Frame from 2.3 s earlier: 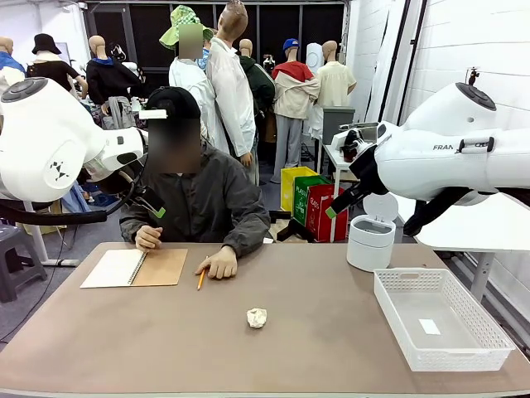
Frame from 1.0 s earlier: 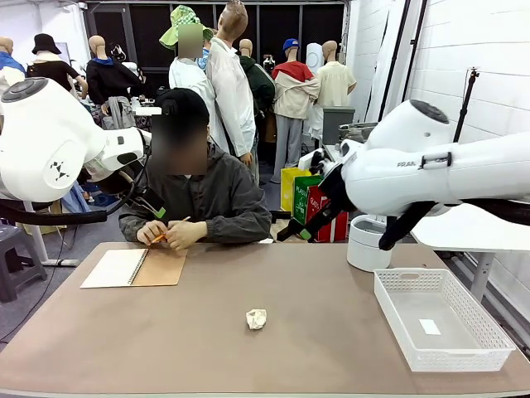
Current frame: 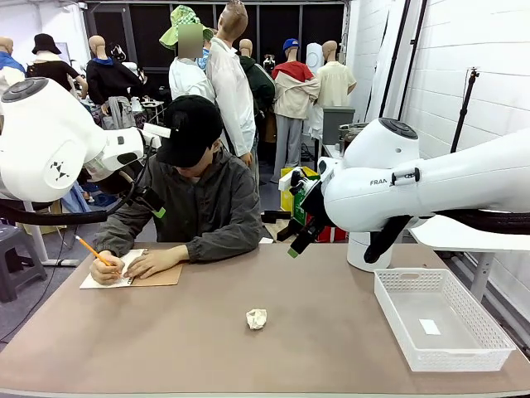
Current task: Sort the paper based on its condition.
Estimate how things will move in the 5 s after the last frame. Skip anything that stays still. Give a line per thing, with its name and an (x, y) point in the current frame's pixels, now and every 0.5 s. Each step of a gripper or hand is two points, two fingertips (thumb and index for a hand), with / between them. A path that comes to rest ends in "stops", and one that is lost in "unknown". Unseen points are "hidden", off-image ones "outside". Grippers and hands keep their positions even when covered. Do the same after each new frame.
robot's right gripper: (309, 235)/(291, 254) (297, 258)/(280, 278) (274, 283)/(261, 306) (266, 297)/(257, 321) (262, 300)/(256, 323) (258, 303)/(254, 326) (259, 305)/(256, 329) (258, 305)/(254, 329) (256, 306)/(252, 329) (259, 311)/(256, 329) (257, 314)/(255, 324)

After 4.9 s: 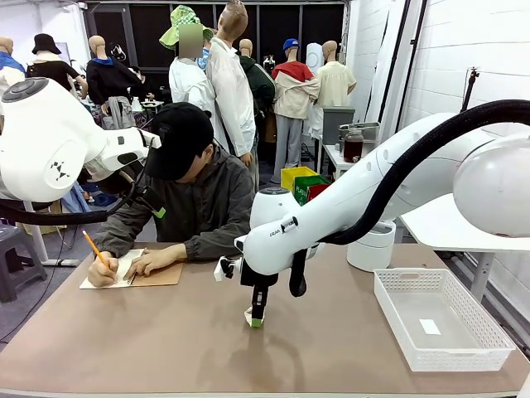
crumpled paper ball: (254, 318) (255, 306) (284, 264) (333, 226) (347, 226) (354, 223) (366, 218) (370, 213) (371, 214) (372, 218) (372, 219)
robot's right gripper: (258, 314)/(255, 325) (256, 314)/(255, 317) (277, 267)/(276, 268) (344, 225)/(343, 225) (349, 227)/(347, 227) (361, 221)/(360, 222) (367, 222)/(365, 223) (374, 213)/(373, 214) (374, 215)/(372, 216) (375, 220)/(374, 221) (376, 221)/(375, 222)

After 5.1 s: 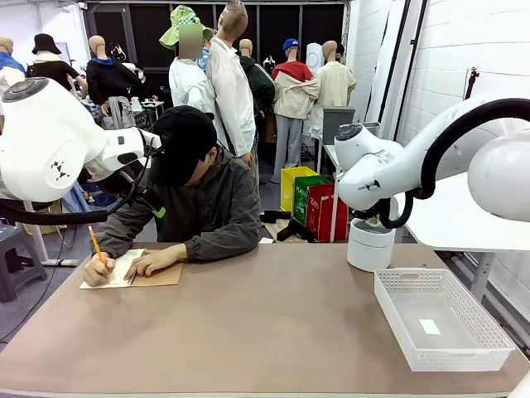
orange pencil: (99, 253) (99, 252) (99, 252) (97, 253) (92, 253) (94, 252) (94, 252) (94, 252) (88, 251) stops
hand on the left: (113, 269)/(108, 276) (112, 269)/(108, 276) (112, 269)/(107, 276) (111, 269)/(107, 277) (108, 268)/(103, 276) (109, 268)/(105, 276) (108, 268)/(104, 276) (107, 268)/(102, 276) (103, 268)/(98, 275) stops
robot's right gripper: (376, 221)/(375, 222) (382, 218)/(369, 225) (385, 207)/(361, 221) (386, 206)/(362, 220) (386, 206)/(362, 220) (386, 206)/(362, 220) (380, 205)/(354, 217) (353, 202)/(327, 211) (333, 204)/(312, 215) (331, 212)/(316, 227) (330, 215)/(316, 229)

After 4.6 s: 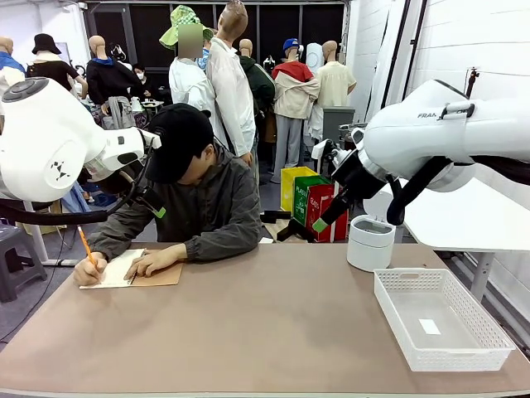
orange pencil: (88, 251) (88, 251) (86, 251) (85, 252) (84, 252) (85, 251) (84, 252) (83, 253) (83, 253) (80, 253) (73, 255)
hand on the left: (103, 268)/(98, 275) (103, 268)/(98, 275) (101, 268)/(96, 276) (100, 268)/(95, 276) (99, 268)/(94, 276) (99, 268)/(94, 276) (98, 268)/(93, 276) (97, 268)/(92, 277) (96, 269)/(91, 277) (93, 269)/(88, 276) (89, 269)/(84, 276)

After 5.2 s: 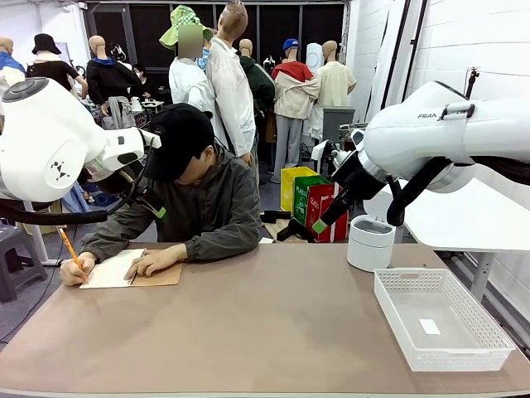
orange pencil: (73, 255) (74, 255) (74, 256) (74, 255) (74, 255) (74, 255) (74, 255) (78, 253) (137, 252) (190, 269) (202, 272)
hand on the left: (89, 269)/(85, 277) (90, 269)/(86, 277) (89, 270)/(86, 278) (89, 270)/(85, 277) (88, 269)/(83, 277) (87, 269)/(82, 278) (87, 269)/(81, 278) (82, 269)/(75, 273) (132, 251)/(127, 258) (100, 272)/(105, 278) (97, 271)/(100, 276)
hand on the right: (134, 261)/(124, 279) (134, 261)/(124, 279) (134, 261)/(124, 279) (134, 261)/(124, 279) (134, 261)/(124, 279) (134, 261)/(124, 279) (134, 261)/(124, 279) (134, 261)/(124, 279) (142, 247)/(145, 255) (189, 265)/(195, 269) (183, 264)/(189, 269)

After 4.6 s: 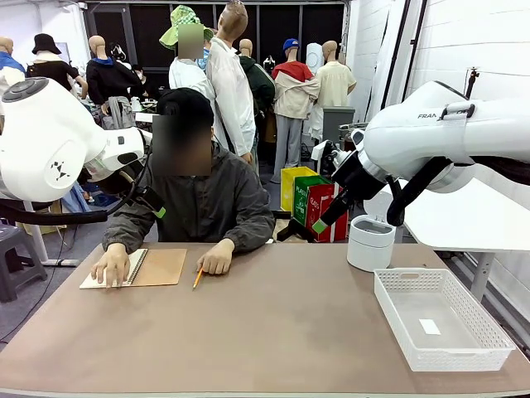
white notebook page: (113, 268) (115, 266) (116, 266) (117, 264) (128, 253) (148, 233) (158, 226) (152, 237) (145, 231) (147, 227) (157, 228)
hand on the left: (94, 276)/(100, 282) (98, 270)/(100, 275) (100, 265)/(99, 269) (107, 259)/(106, 263) (133, 242)/(133, 248) (158, 219)/(160, 226) (163, 214)/(164, 219) (152, 237)/(148, 241) (150, 223)/(145, 229) (148, 216)/(144, 223) (153, 219)/(149, 226)
hand on the right: (198, 269)/(205, 271) (180, 263)/(185, 268) (158, 263)/(161, 271) (138, 276)/(139, 286) (137, 277)/(139, 286) (137, 278)/(139, 286) (137, 278)/(139, 286) (137, 278)/(139, 286) (150, 254)/(149, 260) (160, 234)/(154, 238) (161, 227)/(154, 232)

